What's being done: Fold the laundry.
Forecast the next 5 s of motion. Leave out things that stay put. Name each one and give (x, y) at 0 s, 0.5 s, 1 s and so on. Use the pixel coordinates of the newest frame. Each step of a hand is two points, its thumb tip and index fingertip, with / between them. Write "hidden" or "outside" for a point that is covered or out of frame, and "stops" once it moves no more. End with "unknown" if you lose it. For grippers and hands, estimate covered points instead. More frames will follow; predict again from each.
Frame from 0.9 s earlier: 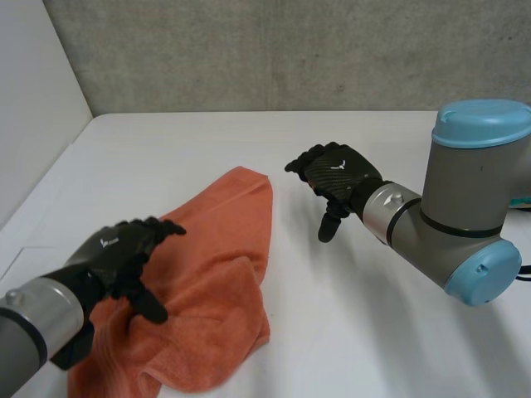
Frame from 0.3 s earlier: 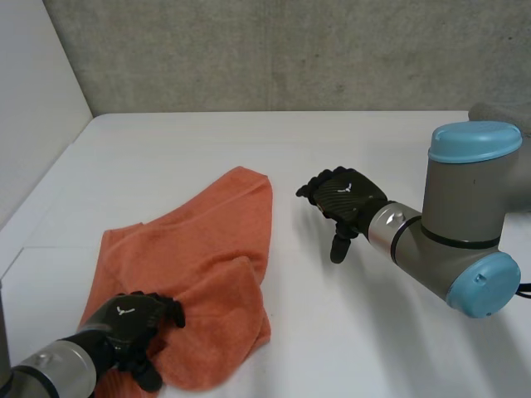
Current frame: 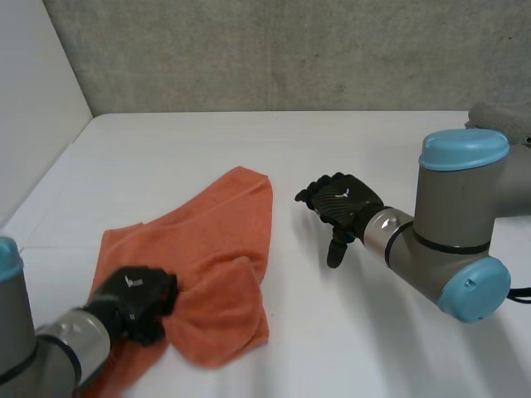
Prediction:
orange towel: (183, 280) (183, 249) (249, 220) (258, 235) (261, 240) (250, 216) (249, 197) (259, 193) (270, 189) stops
left robot hand: (155, 337)/(169, 311) (133, 224)/(139, 203) (154, 247)/(160, 226) (156, 261)/(165, 218) (160, 263)/(170, 227) (133, 201)/(139, 179) (117, 175)/(122, 157) (125, 198)/(132, 180) (132, 221)/(141, 203) (129, 226)/(137, 207) (126, 248)/(133, 231)
right robot hand: (333, 264)/(297, 198) (232, 308)/(224, 254) (312, 142)/(290, 114) (343, 213)/(324, 162) (348, 246)/(333, 198) (380, 185)/(367, 155) (406, 158)/(393, 134) (409, 183)/(397, 159) (413, 209)/(402, 184) (427, 228)/(421, 211) (447, 220)/(438, 204)

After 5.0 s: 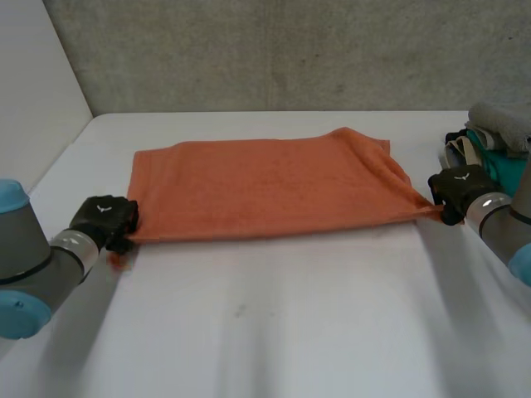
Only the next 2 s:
orange towel: (272, 187) (267, 156) (274, 178) (261, 78) (275, 205)
left robot hand: (126, 248)/(133, 231) (28, 117)/(33, 90) (92, 131)/(103, 116) (67, 94)/(76, 78) (110, 260)/(125, 239)
right robot hand: (447, 220)/(438, 204) (529, 92)/(525, 68) (471, 129)/(455, 111) (472, 96)/(462, 72) (462, 248)/(437, 230)

